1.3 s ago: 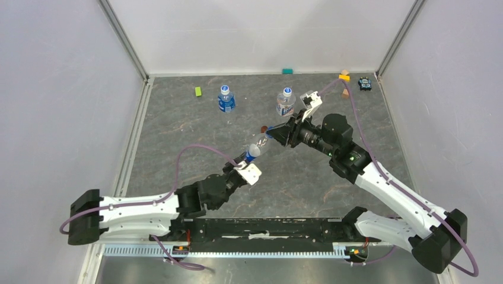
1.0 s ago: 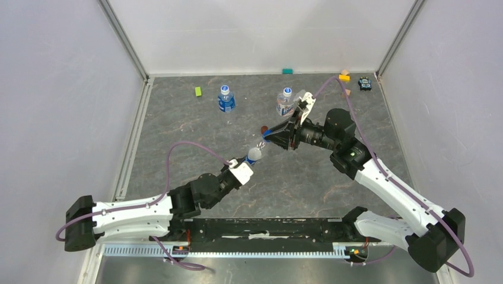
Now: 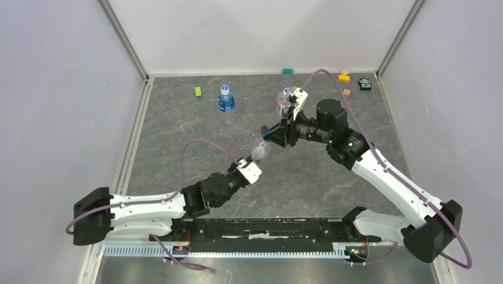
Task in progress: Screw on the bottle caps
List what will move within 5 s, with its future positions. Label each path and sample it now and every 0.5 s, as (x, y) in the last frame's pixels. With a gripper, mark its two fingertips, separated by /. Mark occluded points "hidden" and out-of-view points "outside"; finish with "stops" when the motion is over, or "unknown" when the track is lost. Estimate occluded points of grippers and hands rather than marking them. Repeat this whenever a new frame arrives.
clear plastic bottle with blue label: (254, 156) (254, 156) (254, 157) (255, 157) (256, 162) (258, 168) (259, 169) (258, 168) (257, 160) (257, 152) (265, 149)
blue bottle cap: (266, 133) (267, 134) (268, 135) (269, 136) (272, 143) (276, 151) (278, 153) (278, 151) (275, 143) (275, 135) (280, 127)
robot's left gripper: (254, 156)/(259, 161) (254, 151)/(259, 156) (254, 153)/(259, 158) (253, 158)/(258, 163) (252, 166)/(256, 172) (255, 168)/(258, 175) (256, 170)/(259, 176) (256, 169)/(259, 176) (255, 161)/(259, 167) (257, 148)/(262, 153) (265, 150)/(270, 154)
robot's right gripper: (264, 136)/(268, 132) (271, 130)/(275, 129) (265, 134)/(281, 126) (275, 146)/(286, 122) (282, 161)/(284, 135) (278, 164)/(275, 145) (278, 161)/(277, 147) (276, 155)/(276, 148) (270, 146)/(272, 140) (273, 130)/(278, 128) (281, 122)/(286, 122)

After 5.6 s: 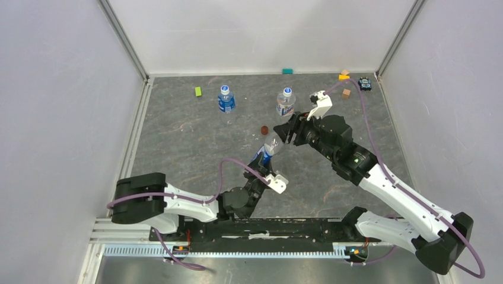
clear plastic bottle with blue label: (266, 151) (264, 162) hidden (244, 180) stops
blue bottle cap: hidden (304, 189) (314, 218) (315, 223) (316, 224) (316, 224) (316, 226) (317, 227) hidden hidden hidden
robot's left gripper: (265, 153)/(270, 157) (254, 161)/(259, 166) (250, 161)/(254, 165) (243, 170)/(255, 180) (239, 166)/(256, 179) (236, 155)/(255, 166) stops
robot's right gripper: (275, 127)/(288, 125) (283, 119)/(302, 105) (293, 147)/(313, 134) (297, 159)/(317, 148) (302, 202)/(320, 192) (308, 221)/(321, 213) (310, 225)/(319, 219) (311, 224)/(318, 220) (311, 222)/(317, 219) (299, 190)/(304, 187) (301, 187)/(305, 183)

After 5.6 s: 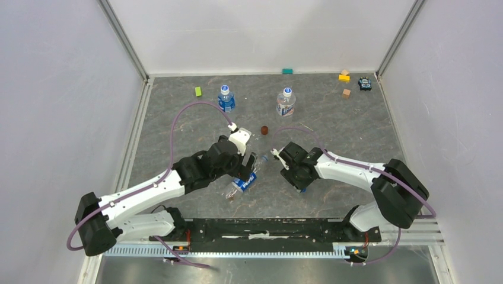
clear plastic bottle with blue label: (246, 178) (246, 178) (246, 178) (246, 179) (245, 179) (246, 178) (247, 172) (250, 164) (253, 157) (254, 161) (254, 162)
blue bottle cap: (303, 189) hidden hidden hidden hidden hidden (301, 148) (297, 143) (292, 140) (286, 153) (284, 155)
robot's left gripper: (233, 156)/(252, 167) (233, 155)/(252, 166) (233, 155)/(252, 166) (234, 156)/(253, 167) (236, 166)/(254, 177) (240, 172)/(255, 182) (245, 175)/(254, 182) (254, 152)/(260, 162) (257, 155)/(260, 167) stops
robot's right gripper: (298, 189)/(305, 182) (301, 190)/(308, 184) (300, 190)/(307, 185) (301, 188)/(305, 185) (305, 178)/(310, 174) (310, 170)/(314, 167) (302, 157)/(306, 153) (298, 142)/(302, 137) (290, 144)/(293, 136) (286, 155)/(286, 147) (285, 157)/(285, 149)

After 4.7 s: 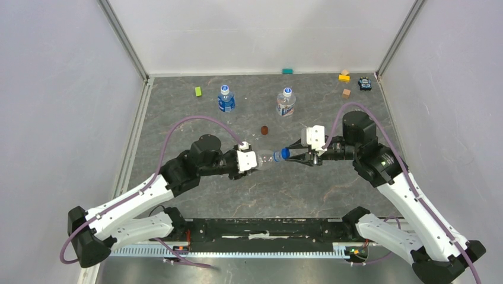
clear plastic bottle with blue label: (254, 162) (253, 162) (253, 163) (252, 164) (250, 166) (250, 170) (250, 174) (248, 176) (247, 174) (246, 171) (248, 167)
blue bottle cap: (285, 154) (284, 155) (283, 158) (282, 160) (280, 162) (279, 163) (278, 165) (276, 168) (275, 166) (273, 162) (274, 155)
robot's left gripper: (256, 157)/(258, 168) (257, 159)/(259, 170) (257, 161)/(258, 171) (257, 162)/(259, 172) (255, 165)/(256, 175) (256, 169)/(256, 179) (255, 173)/(256, 183) (252, 174)/(252, 183) (252, 171)/(253, 180) (253, 168)/(255, 177) (254, 159)/(257, 168)
robot's right gripper: (286, 156)/(286, 148) (284, 157)/(284, 149) (284, 162)/(284, 154) (283, 163)/(282, 155) (281, 166)/(280, 158) (280, 166)/(279, 158) (278, 168)/(277, 160) (277, 172)/(275, 165) (276, 170)/(275, 163) (273, 166)/(273, 159) (274, 157)/(276, 152)

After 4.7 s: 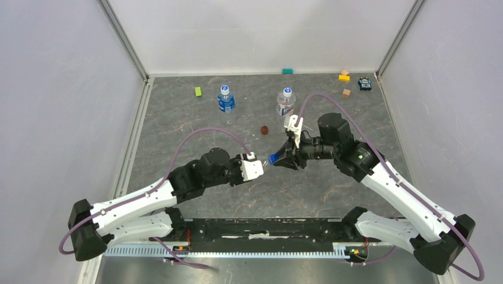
clear plastic bottle with blue label: (246, 169) (249, 165) (252, 161) (259, 163) (266, 168) (256, 164) (252, 167) (255, 174) (256, 174) (253, 174) (249, 168)
blue bottle cap: (273, 158) (275, 151) (277, 144) (283, 147) (293, 157) (280, 151) (277, 153) (281, 162) stops
robot's left gripper: (253, 164)/(255, 172) (253, 157)/(256, 165) (256, 151)/(260, 158) (255, 151)/(259, 157) (266, 158)/(270, 165) (255, 158)/(259, 165) (261, 166)/(263, 175) (265, 171)/(267, 180) (265, 173)/(266, 182) (262, 168)/(263, 177) (254, 161)/(256, 168)
robot's right gripper: (273, 161)/(275, 155) (273, 154)/(277, 151) (275, 144)/(279, 143) (275, 143)/(280, 143) (277, 138)/(291, 135) (282, 138)/(299, 120) (286, 164)/(291, 137) (285, 172)/(282, 152) (284, 170)/(282, 159) (280, 163)/(280, 155) (278, 166)/(282, 163)

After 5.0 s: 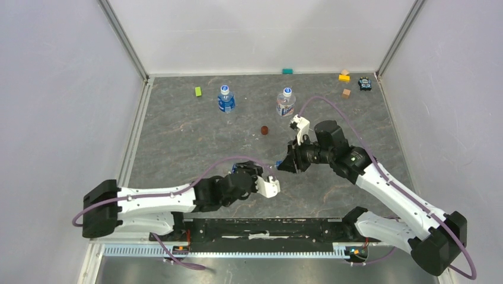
clear plastic bottle with blue label: (249, 168) (246, 164) (254, 165) (258, 167) (260, 172) (256, 173) (249, 174) (247, 170) (251, 162) (256, 166) (259, 173)
blue bottle cap: (279, 165) (278, 159) (283, 157) (287, 160) (289, 169) (286, 171) (281, 170) (277, 163) (276, 149) (282, 155) (286, 164)
robot's left gripper: (255, 162)/(256, 169) (251, 156)/(253, 161) (261, 156)/(264, 164) (264, 165)/(265, 174) (268, 175)/(268, 183) (266, 175)/(266, 183) (254, 169)/(255, 177) (254, 166)/(255, 172) (254, 156)/(258, 163) (262, 164)/(264, 172) (265, 172)/(266, 181)
robot's right gripper: (278, 166)/(282, 162) (277, 160)/(281, 158) (283, 140)/(293, 127) (294, 169)/(295, 149) (291, 177)/(289, 162) (288, 170)/(288, 169) (280, 169)/(281, 167) (281, 162)/(281, 161) (283, 152)/(288, 139) (288, 169)/(288, 150) (287, 171)/(285, 153)

